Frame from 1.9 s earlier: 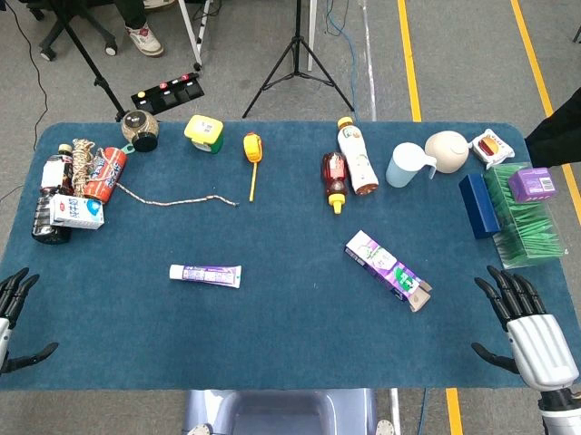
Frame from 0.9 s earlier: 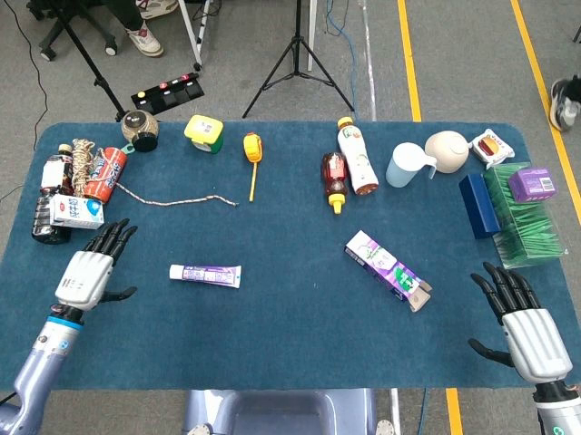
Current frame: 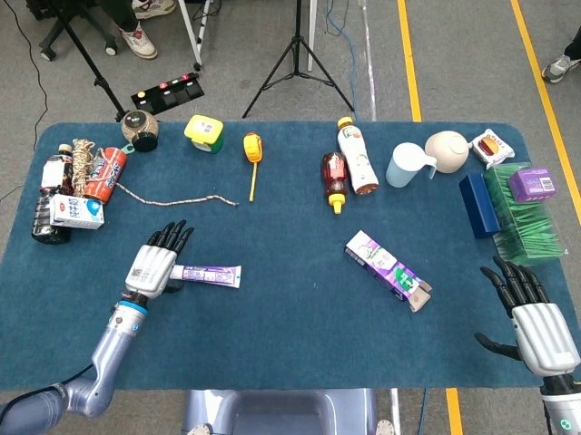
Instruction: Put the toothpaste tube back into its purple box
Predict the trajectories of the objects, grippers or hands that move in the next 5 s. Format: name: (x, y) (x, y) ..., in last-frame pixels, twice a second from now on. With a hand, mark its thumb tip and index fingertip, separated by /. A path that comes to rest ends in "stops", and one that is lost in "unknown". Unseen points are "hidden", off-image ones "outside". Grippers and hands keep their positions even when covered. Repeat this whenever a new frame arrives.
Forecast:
toothpaste tube: (205, 275) (210, 271) (214, 268) (215, 269) (213, 268) (209, 261) (210, 256) stops
left robot hand: (182, 287)/(193, 227) (190, 271)/(203, 212) (221, 251)/(240, 195) (233, 263)/(247, 206) (222, 281)/(239, 225) (208, 273)/(221, 215) (208, 270)/(229, 217) (202, 269)/(227, 220) (204, 265)/(222, 228) (205, 263)/(220, 235) (205, 261)/(216, 237)
right robot hand: (475, 334)/(480, 267) (477, 332)/(483, 265) (485, 323)/(496, 257) (485, 324)/(496, 259) (484, 327)/(495, 260) stops

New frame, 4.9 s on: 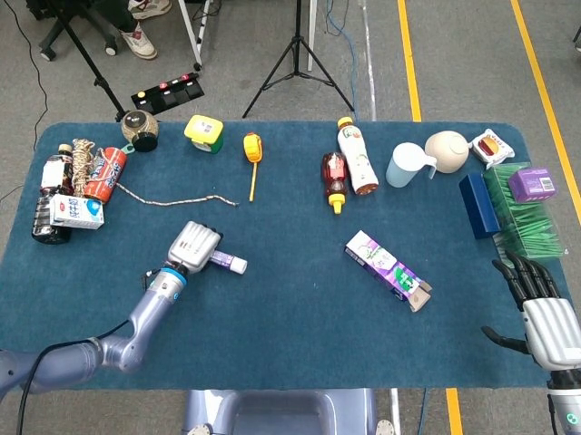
toothpaste tube: (213, 256) (201, 247) (170, 230) (149, 221) (144, 222) (143, 222) (142, 222) (138, 221) (138, 220) (141, 219) (143, 217)
purple toothpaste box: (386, 269) (386, 269) (386, 269) (386, 269) (386, 269) (386, 269) (384, 268) (362, 257) (350, 254) stops
left robot hand: (207, 263)/(219, 239) (196, 256)/(207, 229) (167, 239)/(171, 212) (147, 231)/(147, 203) (143, 231)/(143, 202) (142, 231)/(141, 203) (141, 231)/(140, 202) (138, 230)/(137, 201) (138, 229)/(137, 201) (141, 228)/(139, 200) (142, 226)/(141, 197)
right robot hand: (482, 328)/(493, 261) (480, 328)/(488, 262) (453, 324)/(444, 260) (421, 332)/(395, 274) (426, 318)/(399, 264) (452, 311)/(428, 265) (442, 332)/(417, 291) (395, 340)/(367, 302) (363, 330)/(336, 292) (347, 308)/(318, 267) (336, 282)/(313, 242)

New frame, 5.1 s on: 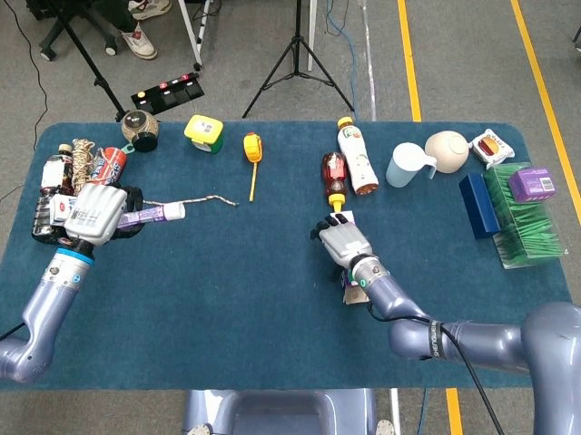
purple toothpaste box: (350, 255) (363, 253) (386, 251) (396, 254) (397, 254) (397, 254) (395, 253) (388, 251) (384, 247) stops
right robot hand: (334, 277)/(312, 237) (353, 263)/(339, 223) (376, 256)/(366, 215) (390, 254)/(381, 213) (409, 252)/(396, 206) (425, 263)/(403, 206) (423, 273)/(403, 217) (388, 277)/(365, 223) (378, 267)/(356, 218) (388, 263)/(376, 228) (385, 260)/(377, 230)

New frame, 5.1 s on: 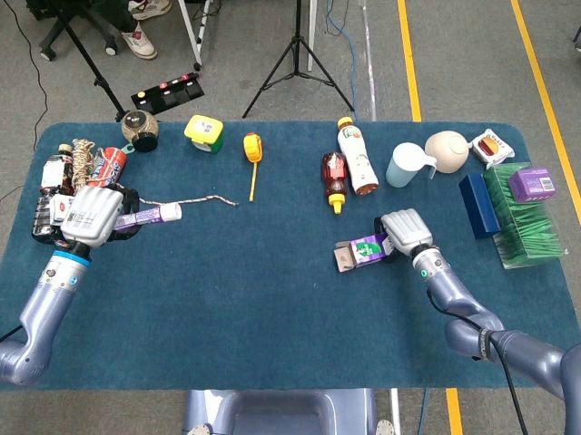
toothpaste tube: (140, 217) (162, 230) (199, 238) (234, 244) (248, 246) (255, 248) (258, 250) (265, 251) (272, 251) (280, 252) (287, 251)
purple toothpaste box: (382, 246) (369, 247) (345, 247) (333, 249) (326, 252) (322, 254) (325, 252) (320, 255) stops
left robot hand: (140, 227)/(137, 198) (160, 239)/(161, 210) (195, 247)/(200, 217) (229, 253)/(239, 224) (242, 255)/(252, 227) (249, 256)/(258, 228) (251, 259)/(260, 232) (257, 258)/(265, 234) (263, 259)/(272, 235) (272, 261)/(280, 236) (278, 262)/(285, 236)
right robot hand: (384, 259)/(377, 230) (370, 261)/(365, 230) (346, 261)/(344, 229) (333, 264)/(335, 232) (326, 268)/(329, 235) (321, 270)/(325, 237) (324, 267)/(328, 234) (320, 270)/(322, 237) (317, 269)/(321, 235) stops

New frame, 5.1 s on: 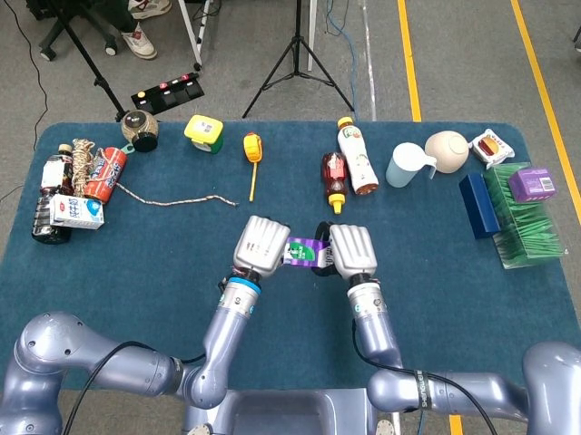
toothpaste tube: (288, 251) (287, 245) (296, 226) (306, 216) (309, 213) hidden hidden hidden hidden hidden hidden
purple toothpaste box: (315, 254) (324, 244) (344, 229) (346, 220) (342, 213) (346, 207) (353, 226) (351, 250) (345, 260) (347, 263) (351, 266)
left robot hand: (280, 262)/(286, 236) (275, 254)/(292, 198) (241, 229)/(253, 169) (172, 206)/(173, 140) (133, 198)/(127, 132) (132, 199)/(126, 132) (130, 200)/(125, 135) (125, 207)/(121, 142) (122, 215)/(118, 151) (106, 236)/(100, 175) (68, 285)/(56, 226)
right robot hand: (313, 269)/(319, 236) (321, 260)/(329, 227) (340, 245)/(350, 212) (339, 237)/(352, 202) (335, 230)/(350, 196) (344, 222)/(361, 190) (351, 241)/(360, 207) (352, 264)/(349, 232) (347, 274)/(338, 234) (373, 277)/(359, 220) (431, 277)/(424, 216)

